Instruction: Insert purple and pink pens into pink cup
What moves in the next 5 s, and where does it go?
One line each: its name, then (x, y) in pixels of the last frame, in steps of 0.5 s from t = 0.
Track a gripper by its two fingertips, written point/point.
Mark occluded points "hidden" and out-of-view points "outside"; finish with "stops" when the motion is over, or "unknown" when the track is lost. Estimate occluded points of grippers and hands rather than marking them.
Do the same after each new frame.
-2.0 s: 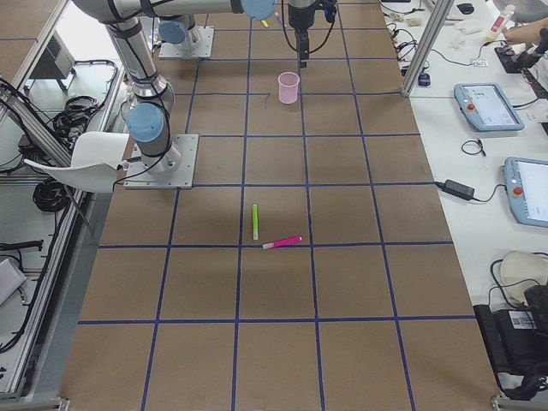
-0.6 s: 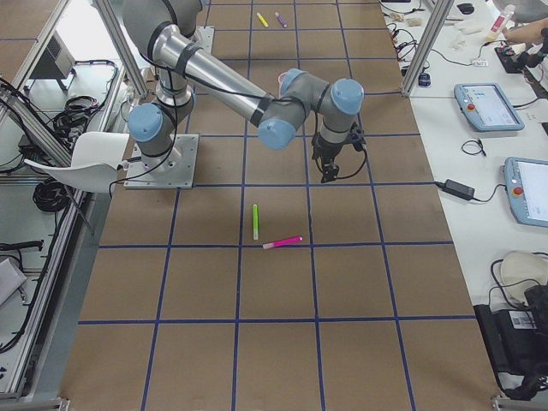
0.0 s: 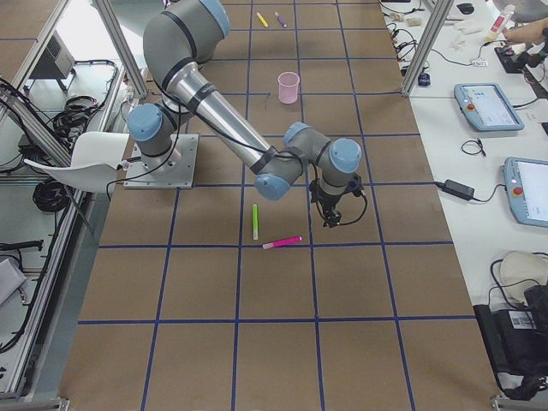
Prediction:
pink pen: (283, 242) (283, 242) (284, 241) (286, 240) (290, 232) (304, 157) (309, 96) (301, 81) (293, 66) (291, 72) (290, 80)
right gripper: (328, 227)/(335, 223) (313, 242)/(313, 235) (307, 247)/(304, 240) (307, 244)/(305, 238) (307, 235)/(306, 231) (315, 158)/(316, 154) (314, 95)/(316, 92) (305, 79)/(306, 76) (296, 62)/(297, 59) (302, 64)/(304, 62) (310, 69)/(313, 67)
left gripper: outside (278, 9)/(284, 9) (278, 11)/(284, 12) (278, 16)/(285, 18) (277, 21)/(285, 24) (279, 22)/(284, 24) (279, 22)/(283, 24) (280, 20)/(283, 22) (280, 18)/(283, 20) outside outside

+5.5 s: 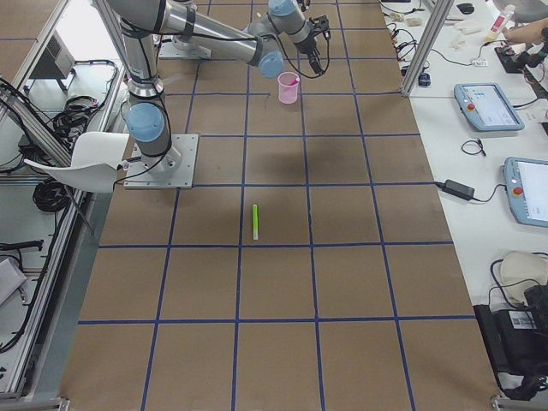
right gripper: (318, 74)/(321, 71) (306, 72)/(308, 69) (297, 72)/(298, 68) (294, 73)/(294, 70) stops
left gripper: outside outside outside outside (293, 58)/(295, 58) (294, 64)/(297, 64) (296, 62)/(300, 63) (296, 48)/(304, 49) (296, 33)/(302, 34) outside outside

